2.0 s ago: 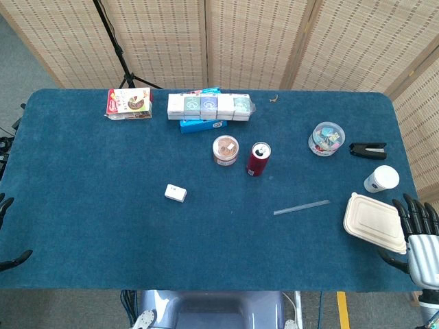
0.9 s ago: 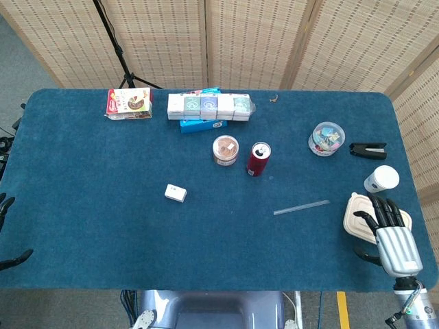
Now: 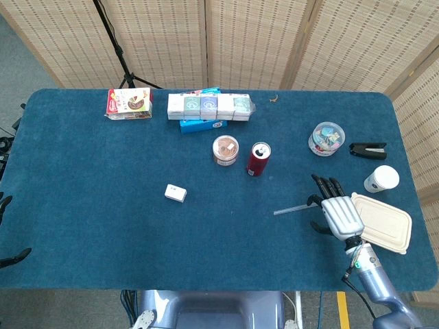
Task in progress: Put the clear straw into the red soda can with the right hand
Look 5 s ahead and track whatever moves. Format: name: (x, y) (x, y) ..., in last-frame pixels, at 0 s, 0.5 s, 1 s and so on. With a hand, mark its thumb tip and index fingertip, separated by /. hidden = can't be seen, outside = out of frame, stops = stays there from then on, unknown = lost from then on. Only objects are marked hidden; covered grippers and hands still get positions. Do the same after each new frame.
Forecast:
clear straw: (302, 208) (302, 208) (302, 208) (302, 208) (302, 208) (302, 208) (301, 207) (300, 208) (304, 204) (304, 190) (296, 160)
left robot hand: (31, 249)/(12, 197) (30, 248)/(9, 196) (28, 247)/(7, 195) (27, 247)/(4, 195) (26, 246)/(3, 195) (26, 246)/(4, 195) (27, 246)/(4, 195) (26, 246)/(3, 195) (26, 247)/(4, 195) (30, 243)/(10, 192) (35, 238)/(17, 187)
right robot hand: (311, 222)/(308, 204) (300, 217)/(298, 204) (292, 213)/(289, 204) (286, 212)/(283, 205) (284, 212)/(282, 207) (284, 212)/(282, 208) (283, 213)/(281, 208) (282, 213)/(281, 208) (286, 208)/(285, 204) (284, 193)/(285, 188) (278, 157)/(279, 151)

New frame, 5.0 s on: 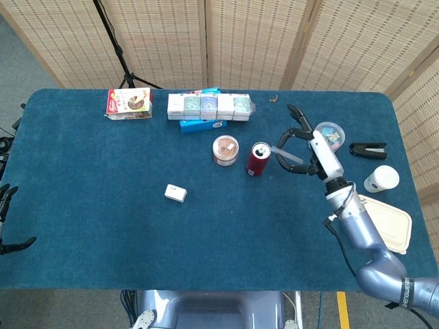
clear straw: (295, 158) (275, 137) (259, 128) (248, 130) (251, 133) (253, 136) (254, 136) stops
right robot hand: (277, 154)/(279, 149) (267, 131)/(270, 125) (256, 119)/(259, 113) (245, 122)/(248, 116) (248, 125)/(250, 120) (249, 128)/(251, 123) (250, 129)/(252, 124) (254, 128)/(256, 122) (253, 128)/(255, 123) stops

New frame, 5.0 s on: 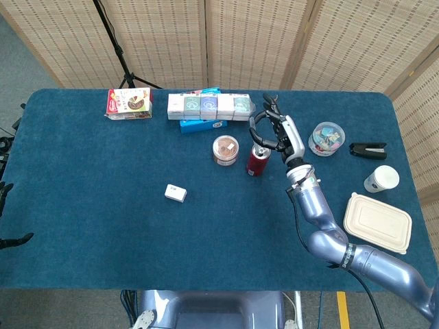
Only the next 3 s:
clear straw: (257, 136) (257, 137) (257, 143) (257, 150) (259, 154) stops
right robot hand: (250, 129)/(253, 123) (250, 131)/(253, 125) (251, 136)/(253, 131) (250, 146)/(252, 140) (253, 150)/(248, 143) (257, 146)/(251, 127) (273, 175)/(277, 127)

